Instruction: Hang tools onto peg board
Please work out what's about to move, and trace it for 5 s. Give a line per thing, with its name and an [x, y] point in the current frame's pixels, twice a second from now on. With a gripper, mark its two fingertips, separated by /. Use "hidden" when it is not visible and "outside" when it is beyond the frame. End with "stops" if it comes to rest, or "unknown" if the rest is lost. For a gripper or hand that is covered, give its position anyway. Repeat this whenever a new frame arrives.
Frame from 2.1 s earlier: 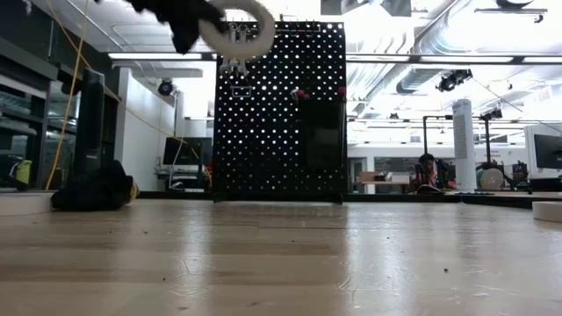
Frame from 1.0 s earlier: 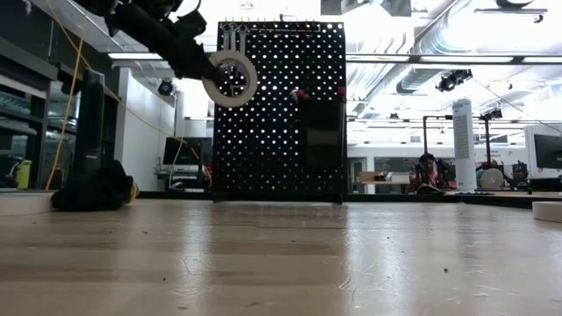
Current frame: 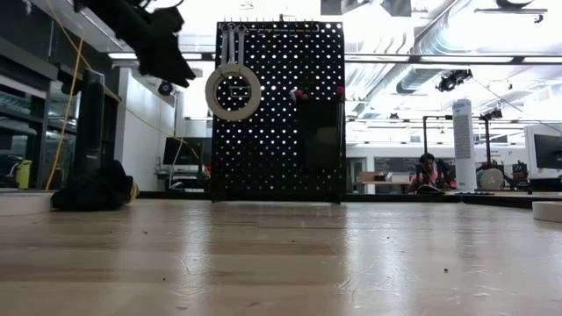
beige masking tape roll: [104, 192] [104, 192] [104, 192] [106, 193] [107, 166] [134, 97] hidden hidden hidden hidden hidden
black plush toy: [94, 189] [94, 189] [94, 189] [94, 189] [130, 187] [132, 190] [116, 190] stops
robot's left gripper: [191, 77]/[196, 70] [93, 110]/[104, 108] [55, 172]/[70, 177] [53, 199]/[67, 202] [95, 181]/[99, 180] [158, 39]/[158, 31] outside outside outside outside outside

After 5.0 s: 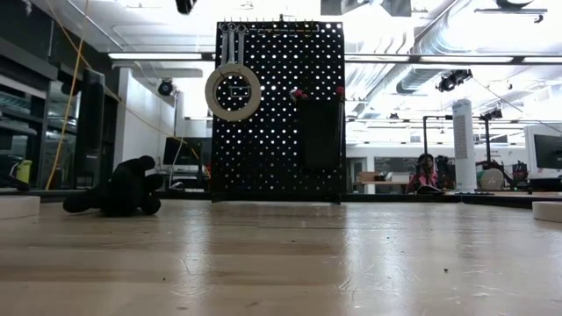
beige masking tape roll: hidden hidden hidden [221, 41] [228, 71] [234, 92] stops
beige masking tape roll: [557, 212] [557, 212] [557, 212] [557, 212] [557, 212] [557, 212] [557, 212] [557, 212] [557, 212] [555, 211] [545, 211]
robot's left gripper: outside outside outside [202, 41]/[203, 36] [208, 65]/[208, 62] [217, 88]/[217, 86] [210, 97]/[213, 93] [195, 90]/[198, 82] [181, 64]/[184, 50] [184, 55]/[186, 37] [185, 52]/[188, 34]
robot's right gripper: outside outside outside outside outside outside outside outside [505, 120]/[519, 121] [536, 209]/outside [554, 171]/outside

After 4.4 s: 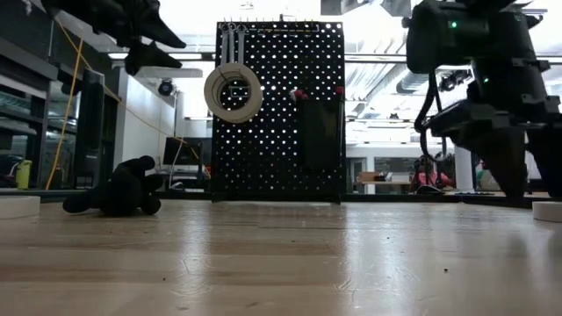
beige masking tape roll: [557, 212] [547, 211] [537, 211] [514, 198] [503, 156] [553, 151] hidden hidden [560, 183] [560, 208] hidden
robot's left gripper: [183, 56]/[186, 39] [185, 52]/[187, 33] [186, 50]/[188, 30] [192, 21]/outside [198, 26]/outside [215, 34]/[215, 3] [217, 33]/[218, 0] [214, 28]/outside [215, 29]/outside stops
robot's right gripper: [524, 200]/outside [536, 178]/outside outside [450, 201]/[457, 203] [477, 131]/[482, 132] outside outside [540, 193]/[549, 197] outside outside outside

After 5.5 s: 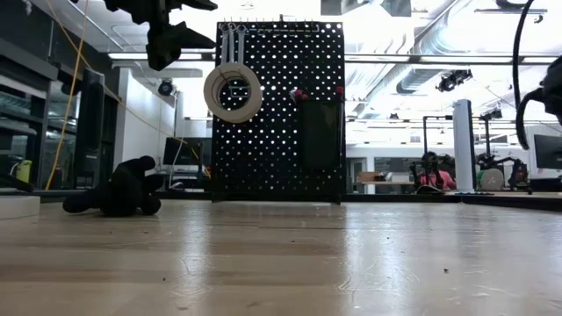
beige masking tape roll: hidden hidden hidden hidden hidden [513, 201] [383, 147] [320, 12] [321, 7] [323, 2] [322, 2]
silver ratchet wrench: hidden hidden hidden hidden hidden [544, 220] [444, 212] stops
robot's left gripper: [216, 32]/outside [218, 34]/[220, 3] [219, 36]/[222, 5] [220, 37]/[224, 7] [221, 37]/[226, 7] [219, 33]/[223, 1] [215, 35]/[218, 2] [255, 5]/outside outside outside outside
robot's right gripper: outside outside outside outside outside [481, 198]/[489, 203] [347, 118]/[351, 123] outside outside outside outside

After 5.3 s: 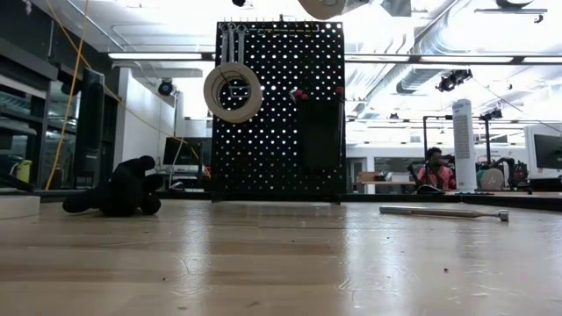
beige masking tape roll: [321, 3] [220, 61] [214, 69] [225, 83] [232, 92] stops
silver ratchet wrench: [444, 212] [444, 212] [444, 212] [444, 212] [444, 212] [444, 212] [444, 212] [444, 212] [444, 212] [447, 212] [456, 196]
robot's left gripper: outside [207, 48]/[208, 46] [198, 57]/[197, 54] [214, 65]/[213, 63] [214, 86]/[213, 84] [207, 85]/[207, 81] [193, 55]/[194, 46] outside outside outside outside
robot's right gripper: outside outside outside outside outside outside outside [411, 91]/[428, 104] [500, 195]/[498, 187] [510, 241]/[507, 232] [516, 184]/[516, 184]

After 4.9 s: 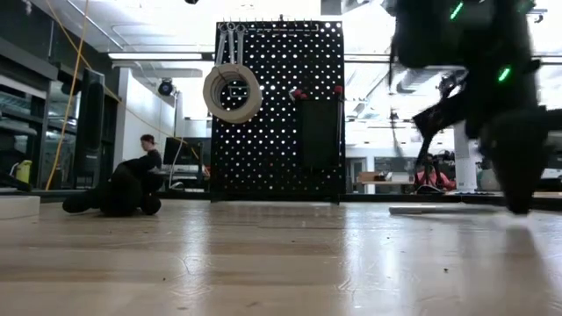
silver ratchet wrench: [456, 210] [459, 139] [481, 220] [480, 220] [475, 219] [470, 219] [380, 162] [305, 178] [282, 202] stops
robot's left gripper: outside outside outside outside outside outside outside outside outside [248, 66]/[254, 41] outside
robot's right gripper: [516, 211]/[516, 211] [420, 56]/[420, 56] [400, 43]/[400, 43] [411, 112]/[418, 128] [400, 237]/[410, 234] [408, 240]/[408, 240] [377, 149]/[377, 149] [335, 8]/[335, 8] [338, 18]/[338, 18] [307, 104]/[307, 104] [260, 178]/[265, 180]

